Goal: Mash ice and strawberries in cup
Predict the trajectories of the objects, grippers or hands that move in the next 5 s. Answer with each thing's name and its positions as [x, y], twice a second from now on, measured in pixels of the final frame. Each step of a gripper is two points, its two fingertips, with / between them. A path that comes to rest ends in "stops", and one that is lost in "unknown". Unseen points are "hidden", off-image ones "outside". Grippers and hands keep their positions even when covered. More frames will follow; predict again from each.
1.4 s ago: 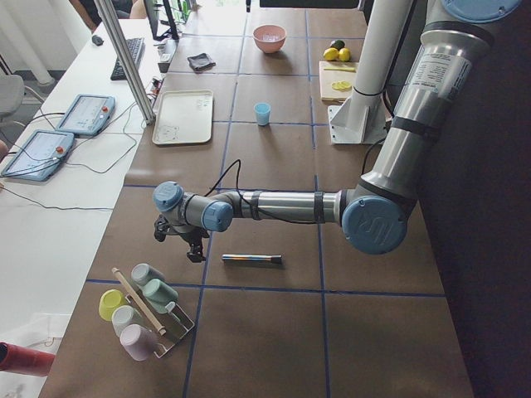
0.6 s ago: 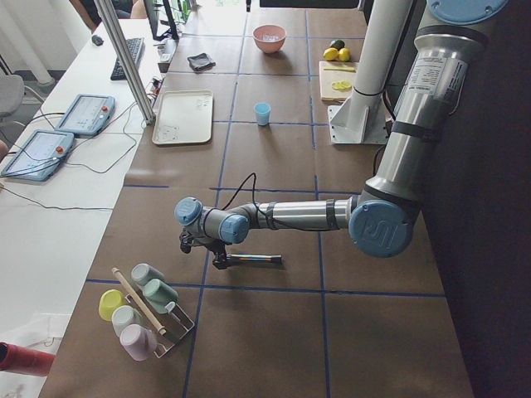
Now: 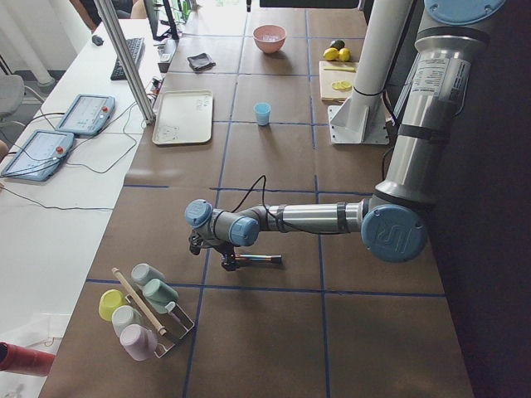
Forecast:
steel muddler with black tip: [252, 259] [249, 242] [246, 226] [245, 184] [248, 132] [255, 105] [261, 81] stops
robot's left gripper: [238, 267]/[239, 248] [239, 261]/[240, 251] [235, 246]/[236, 239] [229, 180]/[231, 173] [236, 122]/[239, 117] [244, 90]/[249, 87] [255, 73]/[260, 71] [257, 70]/[262, 68] [256, 75]/[262, 73] [256, 83]/[262, 81] [257, 71]/[263, 69]

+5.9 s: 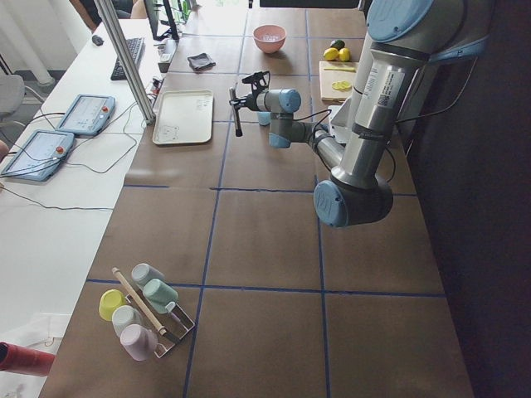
steel muddler with black tip: [236, 112] [221, 170] [233, 218] [255, 243] [264, 249] stops
robot's left gripper: [229, 104]/[234, 102] [203, 159]/[207, 155] [219, 224]/[221, 218] [241, 248]/[242, 242] [251, 252]/[252, 246] [250, 253]/[252, 246] [243, 242]/[247, 224] [241, 235]/[246, 210] [247, 240]/[252, 214] [253, 239]/[257, 213] [248, 247]/[251, 219]
robot's right gripper: [250, 10]/[251, 5] [253, 8]/[254, 2] [256, 6]/[256, 0] [257, 6]/[258, 0] [258, 6]/[258, 0] [258, 6]/[258, 0] [256, 2]/outside outside outside outside outside

